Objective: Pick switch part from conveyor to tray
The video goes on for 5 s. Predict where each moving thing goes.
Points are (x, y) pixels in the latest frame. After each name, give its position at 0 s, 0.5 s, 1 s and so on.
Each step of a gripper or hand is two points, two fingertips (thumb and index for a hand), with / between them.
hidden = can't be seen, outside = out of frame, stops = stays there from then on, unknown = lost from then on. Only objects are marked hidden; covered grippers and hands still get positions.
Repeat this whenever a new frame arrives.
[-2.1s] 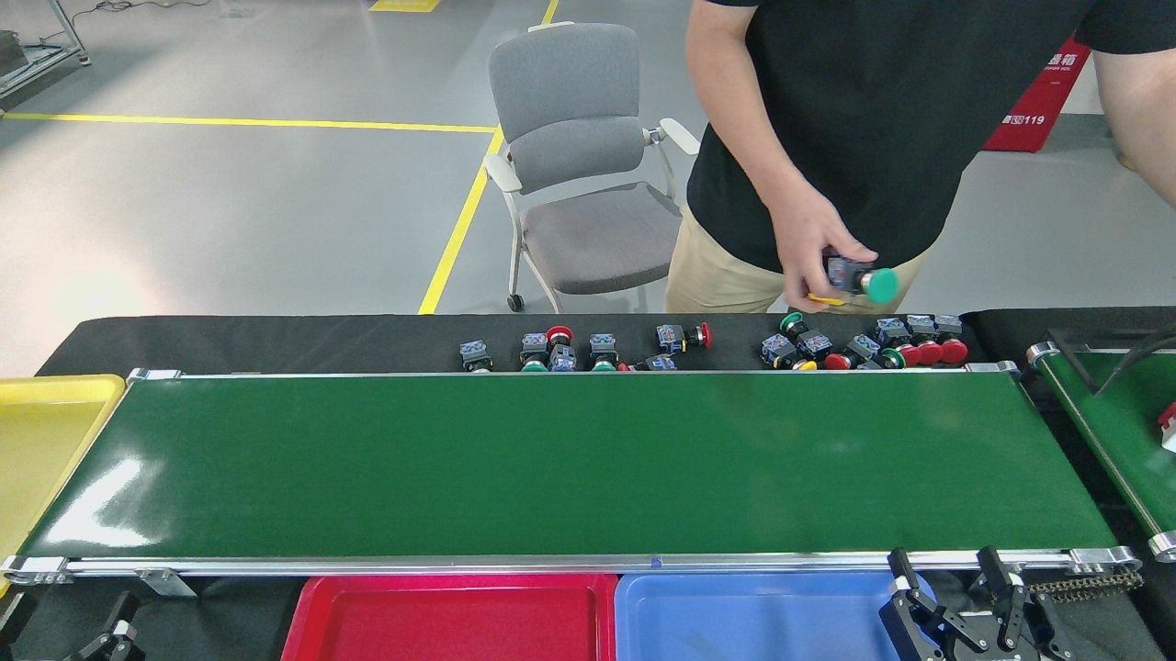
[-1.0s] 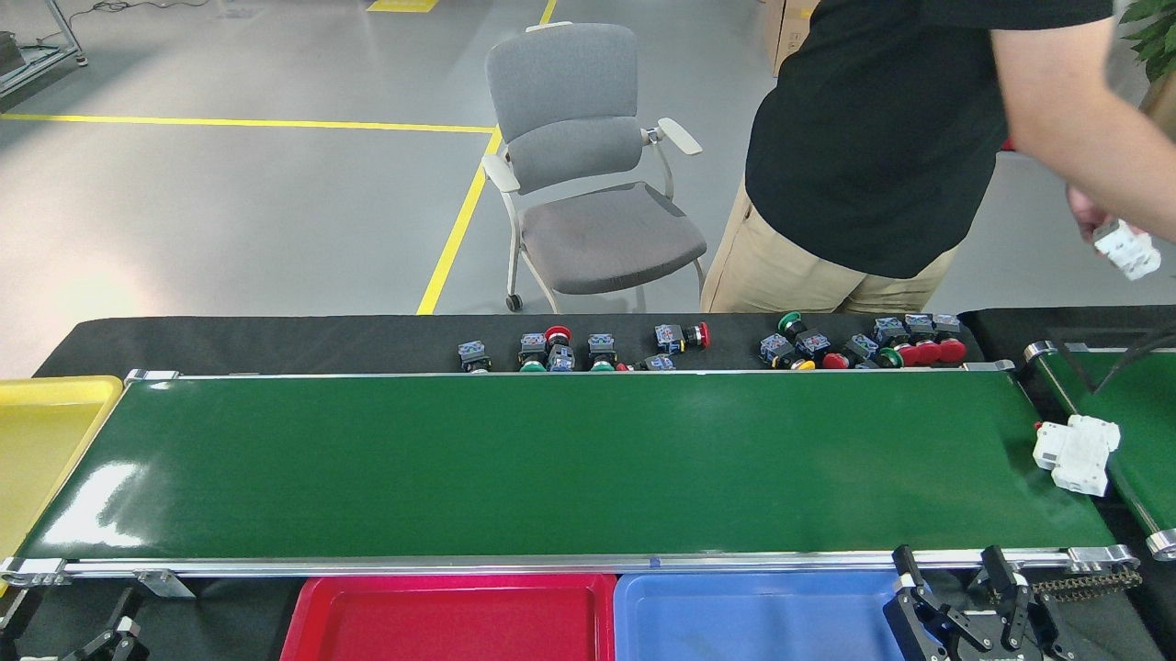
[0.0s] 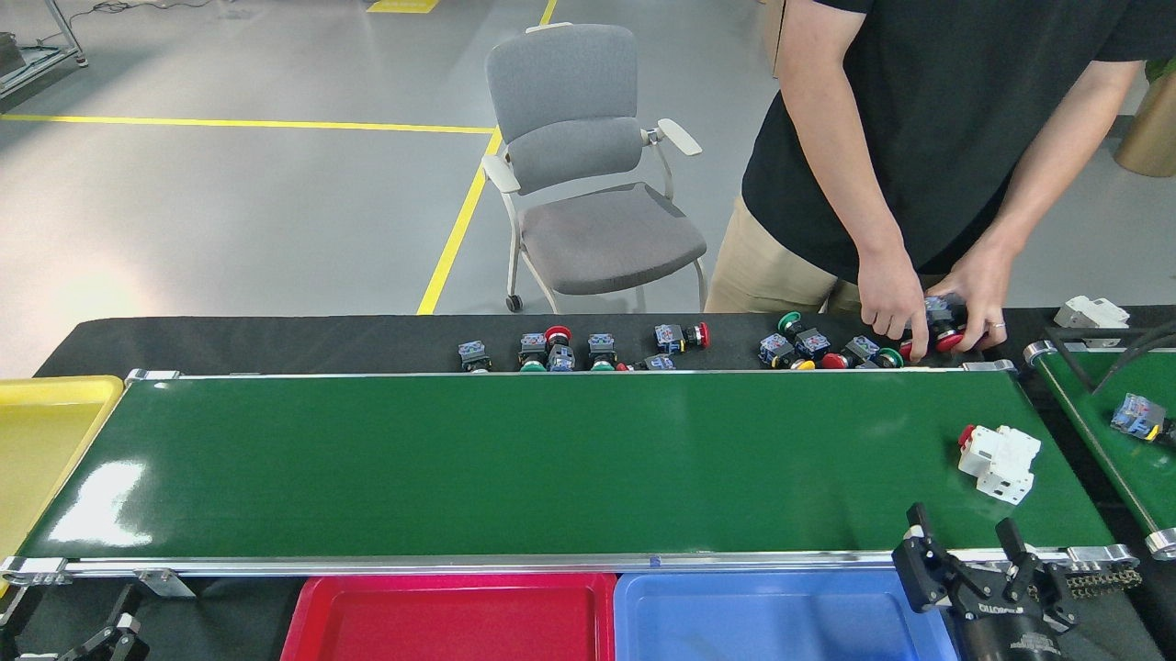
white circuit breaker: (1000, 463) (965, 464) (933, 460) (875, 466) (797, 511) (768, 591) (813, 644) (815, 650) (820, 650) (830, 649) (846, 651)
green push button: (1143, 420) (1082, 431) (1029, 422) (992, 427) (955, 426) (919, 427) (877, 425) (838, 425) (800, 426) (763, 426) (732, 427)
yellow push button: hidden (1167, 411) (1149, 420) (1102, 443) (1024, 475) (991, 473) (949, 472) (908, 472) (870, 472) (833, 473) (801, 474)
red push button: (946, 323) (1013, 288) (1146, 347) (1160, 416) (1126, 427) (1065, 433) (1024, 441) (986, 442) (950, 442) (914, 442) (885, 445)
red push button: (921, 330) hidden hidden hidden hidden (1157, 411) (1131, 419) (1086, 433) (1033, 446) (997, 448) (968, 451)
red push button: (900, 338) hidden hidden hidden hidden hidden hidden (1145, 416) (1107, 421) (1057, 427) (1018, 443)
yellow push button: (786, 354) (786, 354) (792, 354) (794, 354) (791, 353) (796, 340) (882, 294) hidden (1158, 421) (1116, 444) (1064, 472)
green push button: (875, 353) (876, 353) (880, 354) (882, 356) (882, 356) (902, 339) (1000, 261) hidden hidden (1152, 400) (1124, 420)
red push button: (849, 362) (849, 362) (852, 362) (854, 364) (854, 363) (877, 348) (1009, 277) hidden hidden hidden (1161, 395)
green push button: (805, 336) (806, 336) (810, 338) (812, 338) (810, 338) (815, 327) (895, 272) hidden hidden hidden hidden
red push button: (560, 349) (560, 349) (565, 349) (568, 349) (568, 349) (567, 349) (562, 349) (562, 349) (562, 349) (566, 349) (584, 350)
red push button: (649, 365) (649, 365) (654, 365) (656, 365) (656, 365) (655, 365) (650, 365) (650, 365) (650, 365) (651, 363) (683, 358)
hand on the left: (917, 321)/(917, 358) (1013, 264)/(1007, 314) (1109, 277)/(1105, 311) (981, 263)/(964, 288) (803, 296)/(777, 322) (829, 324)/(815, 358) (992, 291)/(974, 326) (1046, 297)/(1038, 326) (790, 274)/(767, 296) (615, 304)/(563, 330) (631, 334)/(572, 367)
hand on the right: (930, 294)/(963, 347) outside outside outside (1019, 288)/(1039, 302) (865, 325)/(888, 350) (1001, 250)/(1025, 281) outside (951, 282)/(971, 297) (698, 330)/(712, 351) (676, 337)/(691, 361)
robot's left gripper: (43, 595)/(136, 595) (48, 593)/(141, 594) (50, 590)/(142, 591) (52, 590)/(144, 591) (56, 591)/(148, 591) (56, 588)/(148, 589) (56, 588)/(148, 588) (56, 585)/(148, 585) (57, 584)/(148, 584) (69, 581)/(159, 582) (79, 574)/(168, 577)
robot's right gripper: (1006, 524)/(921, 511) (1013, 507)/(930, 486) (960, 466)/(885, 449) (908, 427)/(888, 424) (789, 492)/(767, 501) (776, 585)/(758, 597) (881, 611)/(816, 656) (902, 467)/(822, 468) (901, 556)/(813, 551) (862, 465)/(779, 464) (742, 458)/(675, 463)

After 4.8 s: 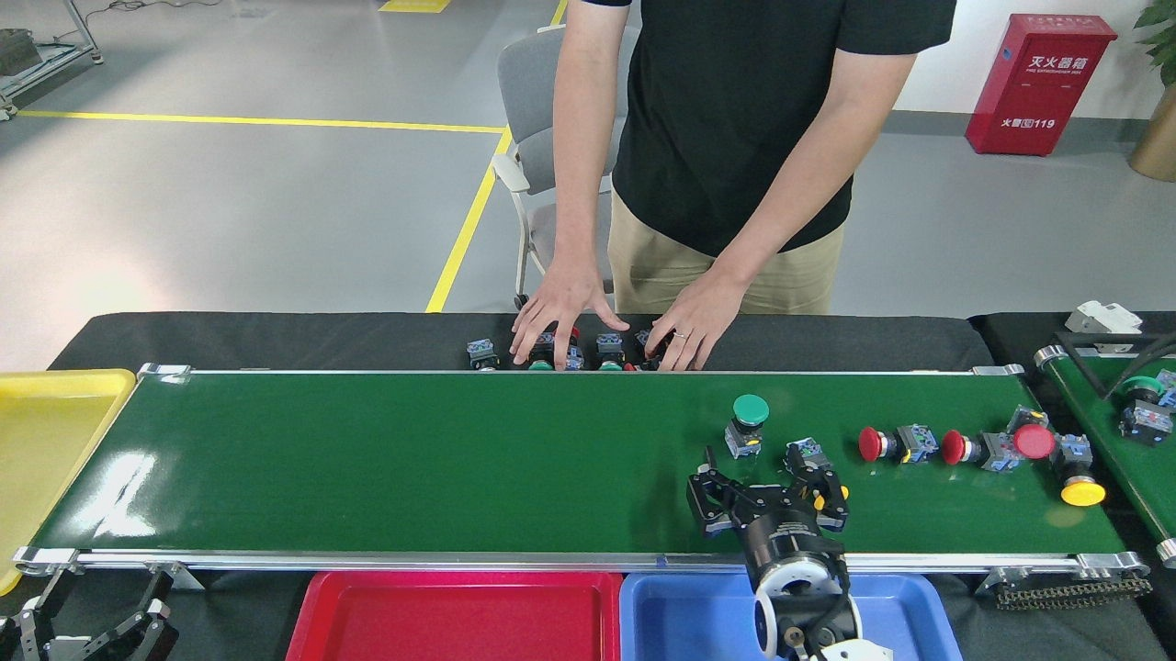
white circuit breaker: (842, 650) (853, 652) (860, 652) (856, 648) (856, 648) (856, 648) hidden (857, 652) (861, 650) hidden (869, 652)
green push button: (746, 426) (713, 428) (702, 424) (572, 520) (521, 630) (523, 643) (521, 643) (526, 645) stops
yellow push button: (816, 474) (780, 474) (748, 468) (710, 466) (670, 466) (635, 465) (590, 465) (560, 464) (525, 460) (496, 511) (475, 624)
red push button: (899, 444) (864, 446) (833, 444) (799, 446) (759, 446) (725, 444) (680, 442) (651, 442) (612, 439) (584, 439) (551, 437)
red push button: (981, 450) (949, 453) (916, 452) (883, 454) (843, 453) (809, 451) (763, 450) (734, 447) (695, 437) (671, 434) (641, 433)
red push button: (1029, 433) (1000, 457) (967, 457) (933, 457) (894, 457) (859, 455) (813, 452) (783, 453) (743, 450) (731, 447) (714, 455)
yellow push button: (1077, 470) (1045, 474) (1011, 474) (977, 475) (935, 474) (901, 473) (853, 470) (822, 463) (786, 431) (762, 417) (734, 413)
green push button: (1147, 411) (1092, 433) (1061, 466) (1026, 470) (986, 470) (951, 467) (904, 463) (873, 464) (833, 463) (806, 463) (775, 464)
red push button: (1169, 389) (1150, 405) (1143, 427) (1087, 479) (1049, 479) (1013, 478) (965, 474) (935, 475) (894, 474) (864, 477) (831, 477)
green push button: hidden hidden (1159, 400) (1149, 432) (1093, 462) (1048, 467) (1002, 463) (972, 465) (930, 465) (902, 468) (869, 468)
green push button: (610, 353) (624, 351) (643, 352) (635, 299) (827, 283) (1130, 367) hidden hidden (1121, 450) (1070, 481) (1032, 491)
red push button: (571, 349) (603, 353) hidden hidden (814, 272) (1154, 330) hidden hidden (1154, 409) (1155, 420) (1107, 462)
green push button: (542, 353) (576, 354) (599, 354) hidden (746, 272) hidden hidden hidden hidden (1167, 400) (1162, 426)
red push button: (676, 338) (732, 337) (860, 320) (927, 279) (1077, 248) hidden hidden hidden hidden hidden hidden
red push button: (652, 360) (731, 356) (883, 336) (932, 311) (1031, 266) hidden hidden hidden hidden hidden hidden
white circuit breaker: (1102, 319) (1115, 325) (1117, 327) (1123, 329) (1123, 329) (1120, 328) (1109, 324) (1120, 315) (1142, 269) hidden hidden
green push button: (483, 356) (493, 354) (496, 353) (496, 353) (496, 353) (495, 353) (489, 354) (502, 353) (542, 349) (789, 299) (1036, 259)
hand on the left: (625, 327)/(559, 365) (640, 345)/(592, 369) (654, 338)/(617, 369) (663, 302)/(622, 310) (814, 256)/(810, 308) (1173, 297)/(1158, 375) (1093, 302)/(1085, 348) (735, 278)/(716, 293) (591, 348)/(559, 345) (806, 291)/(773, 306) (1031, 257)/(1003, 276)
hand on the right: (647, 349)/(663, 369) (721, 321)/(734, 348) (849, 309)/(874, 331) (920, 280)/(944, 308) (1005, 253)/(1020, 281) outside outside (1121, 286)/(1153, 298) (1105, 254)/(1163, 253) outside (1066, 244)/(1060, 274)
robot's left gripper: (79, 578)/(168, 581) (87, 564)/(175, 568) (100, 558)/(186, 563) (100, 557)/(186, 563) (100, 558)/(186, 564) (165, 537)/(247, 555) (478, 496)/(554, 533) (533, 472)/(605, 503) (518, 445)/(551, 456) (509, 489)/(515, 492) (427, 591)/(482, 648)
robot's right gripper: (781, 450)/(708, 454) (738, 436)/(687, 438) (706, 428)/(696, 429) (579, 523)/(561, 534) (571, 560)/(503, 618) (775, 467)/(696, 477) (888, 553)/(803, 553) (808, 497)/(727, 494) (789, 454)/(715, 449) (749, 433)/(739, 433) (731, 447)/(721, 448)

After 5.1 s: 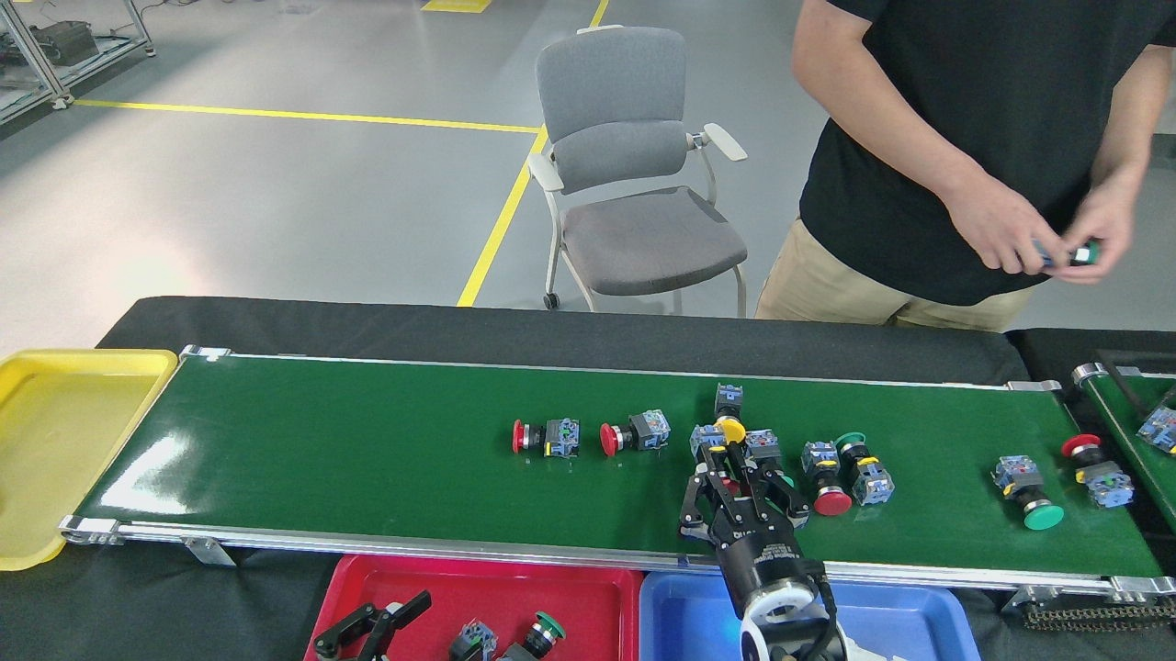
green push button: (533, 639) (521, 641) (499, 644) (492, 645) (496, 643) (499, 641) (506, 641) (509, 642) (509, 643) (504, 643) (498, 644)
red push button: (546, 437) (507, 436) (461, 437) (416, 438) (385, 434) (366, 430) (371, 441) hidden hidden hidden hidden
red push button: (636, 433) (596, 432) (551, 432) (505, 431) (474, 429) (447, 424) (434, 421) (400, 424) (364, 423) (328, 426) (284, 428)
red push button: (711, 457) (612, 584) (569, 642) (562, 642) (566, 640) (569, 638) (574, 639) (574, 640) (569, 644) (557, 646) (551, 646)
yellow push button: (729, 413) (689, 412) (644, 411) (599, 409) (568, 408) (536, 405) (509, 404) (475, 404) (439, 402) (405, 404) (362, 406)
green push button: (770, 465) (727, 462) (679, 460) (631, 458) (598, 456) (564, 453) (534, 452) (496, 452) (458, 450) (422, 453) (379, 454)
red push button: (825, 477) (783, 477) (735, 473) (685, 465) (646, 452) (611, 444) (582, 441) (545, 441) (507, 439) (473, 440) (430, 439)
green push button: (864, 468) (821, 467) (774, 463) (726, 459) (691, 458) (670, 452) (662, 446) (608, 567) (597, 608) stops
green push button: (1027, 492) (985, 490) (936, 485) (886, 477) (850, 477) (814, 476) (784, 477) (746, 477) (706, 476) (670, 473) (624, 471)
red push button: (1097, 470) (1031, 472) (985, 467) (934, 459) (900, 459) (864, 459) (835, 461) (799, 461) (758, 459) (723, 456) (676, 453)
green push button: (1161, 432) (1132, 458) (1070, 476) (1016, 467) (981, 468) (947, 468) (918, 471) (882, 472) (842, 470) (805, 466) (758, 461)
red push button: hidden hidden (1129, 430) (1076, 434) (1052, 448) (1021, 455) (995, 460) (960, 459) (921, 457) (884, 453) (836, 447)
red push button: hidden hidden hidden (1129, 472) (1078, 515) (1049, 532) (1027, 537) (988, 538) (945, 536) (907, 530) (859, 523)
white circuit breaker: hidden hidden hidden hidden (1154, 430) (1147, 439) (1098, 456) (1054, 461) (1015, 459) (977, 453) (928, 447)
green push button: (1075, 253) hidden hidden hidden hidden hidden hidden (1167, 432) (1139, 449) (1103, 475) (1068, 495)
hand on the left: (1066, 253)/(1038, 272) (946, 269)/(935, 290) (792, 294)/(774, 313) (772, 303)/(757, 325) outside outside outside outside outside outside outside
hand on the right: (1066, 244)/(1060, 274) outside outside (1105, 313)/(1172, 326) (1107, 315)/(1172, 328) (1113, 319)/(1173, 331) (1121, 323)/(1174, 334) (1123, 323)/(1174, 334) (1123, 323)/(1174, 334) (1111, 319)/(1174, 331) (1098, 313)/(1173, 328)
robot's left gripper: (420, 603)/(476, 659) (223, 565)/(304, 575) (282, 497)/(359, 513) (334, 458)/(406, 470) (345, 440)/(414, 445) (339, 422)/(398, 420) (376, 417)/(391, 419) (431, 592)/(491, 657) (314, 556)/(390, 581) (349, 484)/(422, 508) (351, 450)/(420, 464)
robot's right gripper: (724, 454)/(714, 454) (629, 561)/(559, 610) (817, 474)/(732, 475) (894, 550)/(805, 545) (751, 479)/(673, 482) (706, 450)/(672, 453) (670, 446)/(666, 447) (625, 574)/(608, 588) (647, 568)/(581, 622) (867, 532)/(785, 530) (878, 553)/(793, 553)

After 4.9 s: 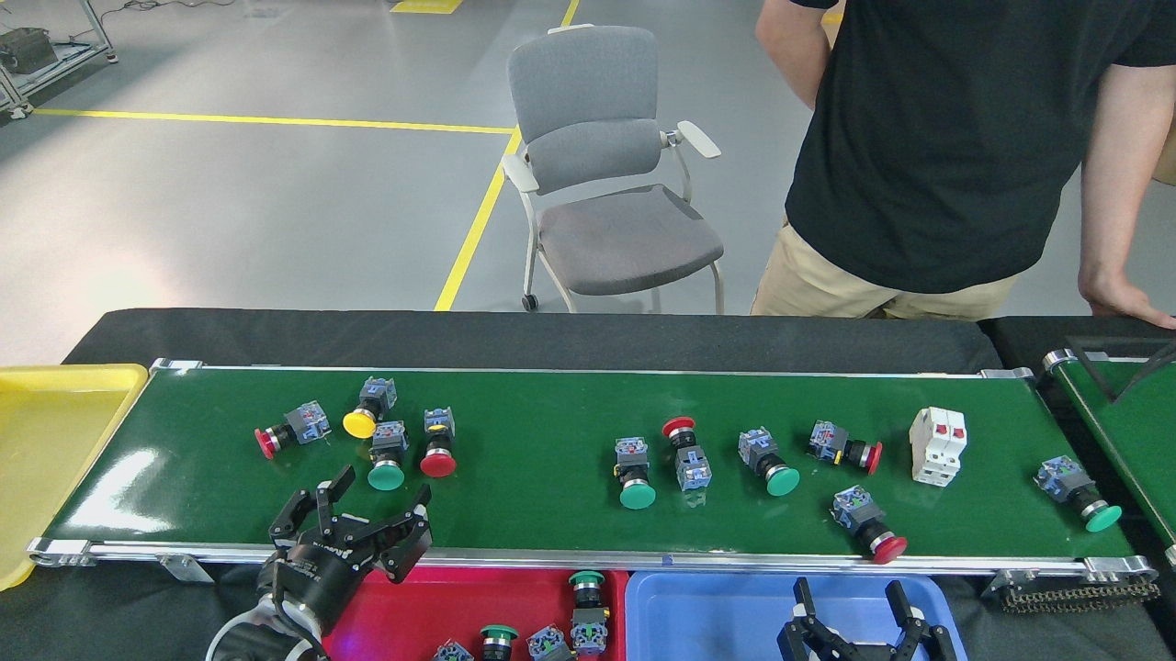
yellow push button: (450, 652) (458, 650) (463, 650) (463, 650) (463, 647) (457, 647) (455, 647) (460, 644) (472, 641) stops
red push button: (292, 430) (260, 422) (241, 415) (210, 415) (175, 413) (127, 421) (87, 430) (78, 432) (97, 417) (97, 417) (84, 423)
yellow push button: (369, 408) (337, 402) (318, 397) (287, 396) (252, 395) (208, 399) (173, 398) (148, 393) (132, 398) (132, 399) (119, 407)
green push button: (386, 455) (359, 450) (380, 454) (401, 487) hidden hidden hidden hidden hidden hidden hidden
red push button: (437, 442) (407, 427) (419, 411) (388, 411) (352, 411) (309, 413) (272, 412) (246, 407) (237, 395) (205, 391) (155, 397)
green push button: (588, 611) (595, 610) (601, 608) (601, 608) (602, 609) (596, 611) (595, 610) (600, 608) stops
green push button: (634, 472) (594, 470) (566, 468) (531, 466) (492, 466) (447, 467) (408, 466) (381, 464) (415, 481) hidden hidden
red push button: (685, 454) (648, 452) (621, 450) (586, 450) (549, 450) (504, 451) (464, 449) (436, 441) (422, 424) (386, 424) (342, 427)
green push button: (768, 461) (729, 461) (701, 461) (673, 476) (563, 607) (533, 644) (537, 643) (543, 641) stops
red push button: (845, 446) (808, 448) (781, 448) (746, 448) (709, 448) (664, 446) (624, 443) (592, 441) (573, 439) (536, 437) (492, 436)
red push button: (867, 523) (833, 521) (794, 501) (760, 499) (720, 499) (673, 497) (630, 494) (596, 492) (573, 488) (532, 487) (486, 485)
white circuit breaker: (937, 446) (899, 448) (873, 450) (840, 450) (801, 450) (755, 447) (714, 443) (681, 442) (675, 441) (697, 458) (700, 584)
green push button: (1077, 494) (1039, 498) (1012, 503) (977, 503) (939, 503) (890, 499) (846, 495) (811, 494) (789, 498) (747, 496) (701, 492)
hand on the right: (1095, 312)/(1172, 327) (1107, 316)/(1174, 331) (1117, 321)/(1174, 332) (1117, 321)/(1174, 332) (1120, 323)/(1174, 334) (1112, 319)/(1174, 332) (1109, 318)/(1174, 331) (1117, 322)/(1174, 333) (1145, 332)/(1174, 338) (1148, 332)/(1174, 338) (1135, 328)/(1174, 335)
robot's left gripper: (357, 465)/(426, 483) (351, 451)/(418, 460) (391, 449)/(396, 450) (414, 510)/(442, 527) (407, 598)/(470, 650) (286, 561)/(366, 575) (361, 492)/(434, 513) (393, 459)/(411, 461) (424, 490)/(438, 496) (384, 569)/(445, 620) (302, 555)/(376, 575)
robot's right gripper: (893, 582)/(808, 580) (790, 489)/(712, 488) (716, 457)/(711, 457) (680, 478)/(674, 479) (634, 576)/(562, 625) (818, 479)/(733, 482) (873, 561)/(785, 560) (734, 455)/(660, 460) (678, 436)/(673, 437) (701, 457)/(694, 458) (790, 601)/(737, 652)

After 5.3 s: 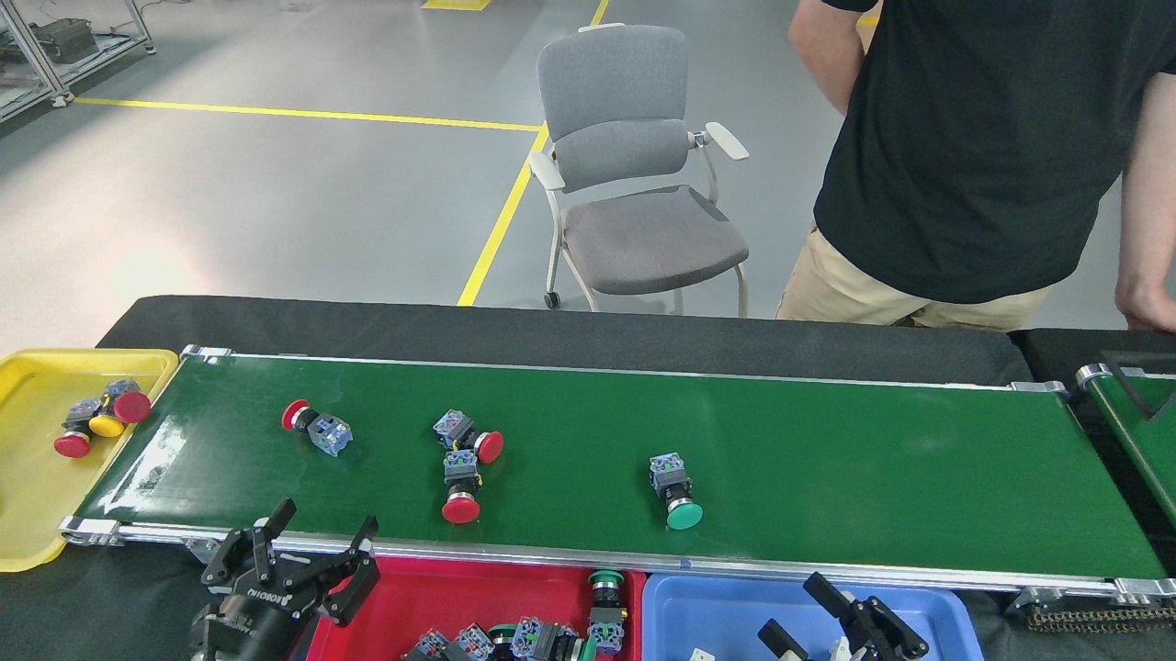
red push button: (77, 426) (68, 430) (53, 439) (49, 443) (52, 440) (55, 437) (54, 438) (52, 440) (40, 449) (58, 435) (47, 432)
yellow push button: (112, 411) (104, 415) (89, 422) (84, 425) (87, 422) (92, 421) (90, 421) (87, 422) (75, 430) (93, 419) (85, 413)
red push button: (127, 400) (125, 399) (110, 407) (106, 411) (110, 409) (114, 406) (112, 407) (109, 409) (96, 416) (112, 405) (106, 408)
red push button: (318, 428) (278, 425) (242, 423) (244, 422) (323, 471) (424, 620) (459, 610) (471, 603) (463, 602) (476, 601) (478, 600)
red push button: (467, 435) (426, 436) (380, 437) (340, 437) (311, 438) (275, 434) (241, 429) (211, 423) (168, 424) (162, 413) (144, 412)
red push button: (459, 485) (418, 484) (368, 487) (327, 487) (294, 486) (257, 483) (217, 475) (177, 464) (143, 464) (195, 460) (379, 604)
green push button: (674, 490) (631, 488) (581, 485) (537, 483) (504, 484) (466, 483) (423, 482) (382, 481) (334, 483) (311, 476) (276, 474)
hand on the right: (1128, 325)/(1174, 334) (1121, 323)/(1174, 333) (1104, 316)/(1174, 329) (1097, 313)/(1173, 328) (1104, 317)/(1174, 331) (1111, 319)/(1174, 332) (1110, 319)/(1174, 332) (1106, 318)/(1174, 331) (1087, 310)/(1166, 323) (1112, 320)/(1173, 331) (1121, 323)/(1174, 332)
robot's left gripper: (299, 512)/(375, 530) (255, 448)/(328, 449) (246, 434)/(288, 426) (234, 432)/(248, 429) (338, 490)/(350, 496) (362, 584)/(426, 635) (196, 548)/(278, 558) (137, 477)/(217, 475) (142, 461)/(172, 455) (192, 442)/(197, 441) (366, 587)/(427, 641)
robot's right gripper: (816, 583)/(768, 631) (937, 560)/(866, 561) (1009, 557)/(920, 538) (984, 554)/(897, 538) (987, 556)/(900, 538) (988, 556)/(901, 538) (988, 556)/(900, 539) (987, 555)/(899, 539) (977, 551)/(888, 533) (988, 576)/(902, 555) (995, 575)/(908, 554)

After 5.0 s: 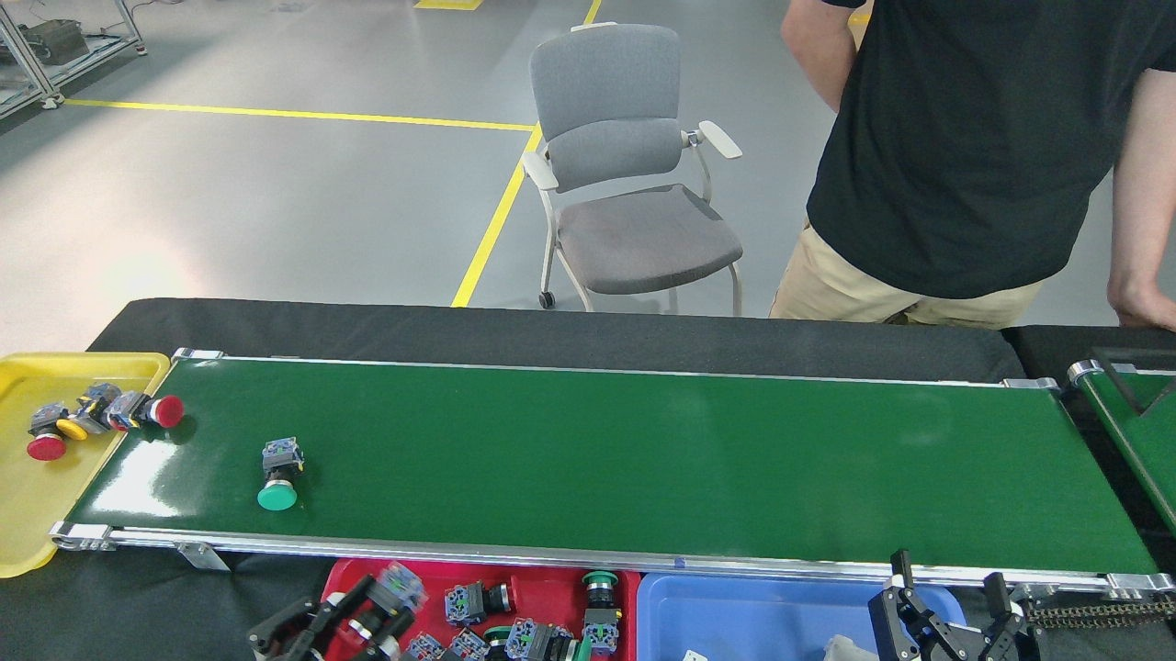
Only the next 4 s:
red push button: (48, 432) (37, 432) (37, 432) (31, 435) (26, 437) (31, 432) (31, 432) (17, 441) (13, 442)
yellow push button: (86, 413) (76, 413) (75, 413) (72, 415) (66, 418) (72, 413) (71, 413) (59, 420) (57, 422)
red push button: (107, 408) (98, 411) (97, 411) (92, 413) (85, 418) (97, 417) (97, 419) (83, 426) (81, 428)
red push button: (145, 411) (131, 415) (129, 415) (121, 422) (109, 429) (94, 448) (49, 481) (37, 488) (33, 490)
green push button: (279, 474) (242, 474) (205, 470) (165, 472) (142, 463) (318, 543) (492, 612) stops
hand on the right: (1121, 323)/(1174, 332) (1119, 323)/(1174, 332) (1119, 323)/(1174, 332) (1112, 319)/(1174, 332) (1106, 318)/(1174, 331) (1112, 319)/(1174, 332) (1115, 321)/(1174, 332) (1099, 316)/(1174, 329) (1090, 314)/(1170, 325)
robot's left gripper: (354, 582)/(414, 633) (243, 544)/(320, 565) (148, 513)/(232, 512) (128, 485)/(204, 479) (156, 455)/(161, 454) (320, 520)/(345, 533) (374, 573)/(435, 623) (118, 584)/(203, 580) (102, 575)/(189, 572)
robot's right gripper: (995, 575)/(908, 554) (995, 571)/(908, 551) (994, 564)/(908, 543) (993, 550)/(907, 529) (992, 533)/(907, 512) stops

